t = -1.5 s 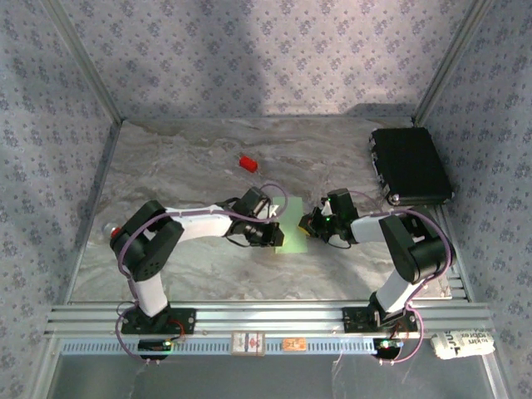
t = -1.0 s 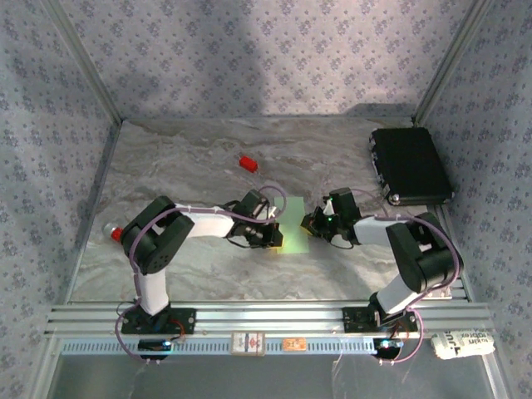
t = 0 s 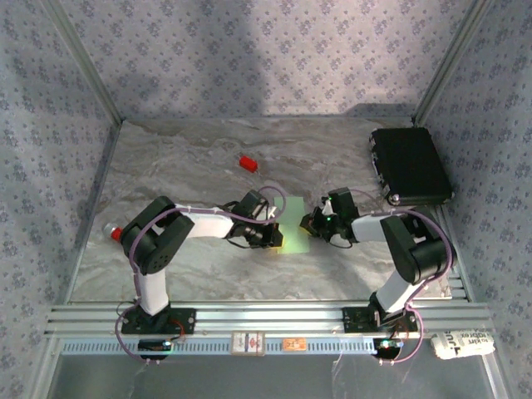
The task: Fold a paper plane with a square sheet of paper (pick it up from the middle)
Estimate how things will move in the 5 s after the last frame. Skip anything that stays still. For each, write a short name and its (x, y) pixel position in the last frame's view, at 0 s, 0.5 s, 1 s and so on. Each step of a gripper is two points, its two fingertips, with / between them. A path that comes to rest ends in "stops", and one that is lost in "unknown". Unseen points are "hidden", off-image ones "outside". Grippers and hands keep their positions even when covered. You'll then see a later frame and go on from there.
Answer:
robot's left gripper: (282, 246)/(282, 246) (281, 236)/(284, 236) (279, 232)/(281, 232) (279, 234)/(280, 234) (279, 234)/(280, 234) (279, 234)/(281, 233) (279, 234)/(281, 234) (279, 234)/(281, 234) (278, 232)/(284, 231) (259, 216)/(269, 214) (227, 213)/(238, 208)
robot's right gripper: (300, 225)/(300, 226) (302, 222)/(304, 224) (300, 235)/(304, 238) (299, 241)/(305, 245) (292, 238)/(300, 243) (292, 224)/(300, 231) (294, 220)/(300, 226) (297, 221)/(300, 224) (300, 222)/(300, 222) (311, 204)/(311, 204) (323, 205)/(323, 205)

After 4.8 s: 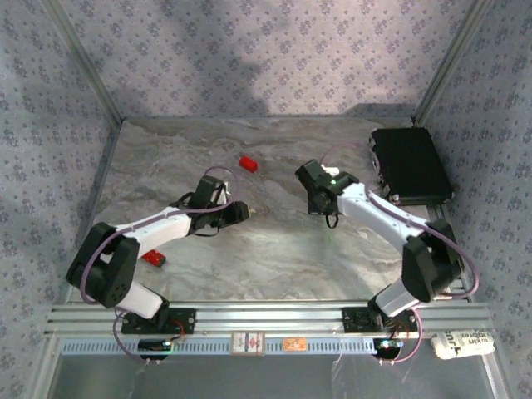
robot's left gripper: (236, 218)/(247, 214) (215, 212)/(228, 207) (213, 215)/(226, 209) (243, 220)/(254, 216) (252, 223)/(261, 219) (266, 223)/(274, 219) (269, 227)/(278, 224) (272, 227)/(279, 224) (276, 226)/(283, 222) (274, 220)/(282, 215) (271, 219)/(280, 215)
robot's right gripper: (327, 205)/(327, 205) (294, 211)/(296, 211) (277, 211)/(287, 211) (295, 217)/(298, 219) (294, 221)/(295, 222) stops

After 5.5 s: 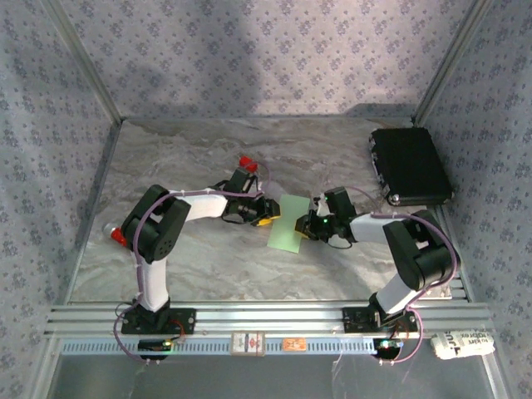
robot's left gripper: (271, 220)/(280, 216) (274, 224)/(283, 221) (277, 226)/(287, 223) (282, 226)/(291, 221) (283, 221)/(291, 216) (283, 220)/(291, 215) (285, 213)/(293, 208) (286, 214)/(294, 209) (287, 214)/(295, 210) (288, 216)/(295, 214) (286, 230)/(293, 227)

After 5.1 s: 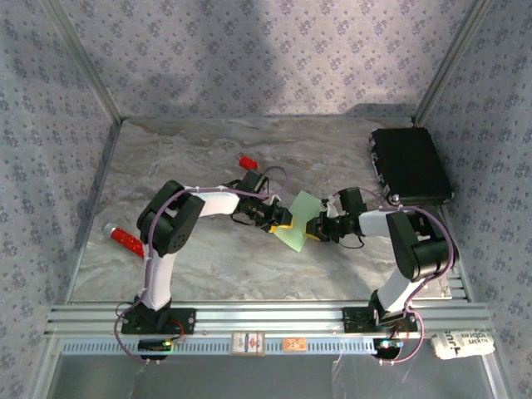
light green paper sheet: (299, 221) (292, 223) (285, 224) stops
robot's left gripper: (286, 230)/(293, 227) (286, 224)/(288, 224) (278, 227)/(278, 227) (272, 229)/(273, 228) (273, 224)/(277, 221) (272, 223)/(278, 219) (271, 220)/(278, 215) (272, 222)/(279, 218) (276, 221)/(282, 216) stops
robot's right gripper: (304, 232)/(306, 233) (304, 232)/(306, 233) (302, 224)/(305, 227) (285, 229)/(287, 230) (291, 230)/(293, 231) stops

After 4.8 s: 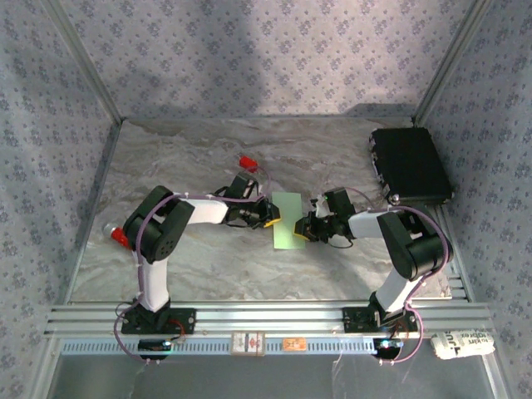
light green paper sheet: (288, 220) (284, 222) (280, 223) (278, 224) (278, 224) (278, 224) (278, 224) (278, 224) (277, 227) (275, 230) (274, 233)
robot's left gripper: (278, 221)/(281, 219) (276, 221)/(276, 221) (269, 222)/(269, 222) (269, 222)/(269, 222) (269, 222)/(269, 222) (268, 223)/(268, 223) (263, 225)/(269, 221) (248, 216)/(258, 209) (253, 207)/(259, 203) (258, 202)/(262, 198) (266, 206)/(270, 204)
robot's right gripper: (293, 232)/(294, 233) (291, 229)/(296, 231) (275, 240)/(287, 234) (265, 254)/(275, 240) (269, 248)/(275, 241) (272, 245)/(274, 242) (275, 245)/(275, 244) (273, 239)/(274, 239) (268, 249)/(269, 248) stops

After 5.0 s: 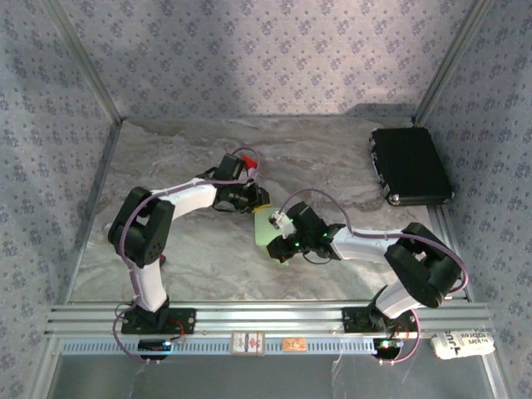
robot's left gripper: (266, 206)/(270, 204) (267, 218)/(271, 216) stops
robot's right gripper: (267, 251)/(267, 251) (268, 250)/(268, 250) (274, 246)/(274, 246) (277, 244)/(277, 244) stops

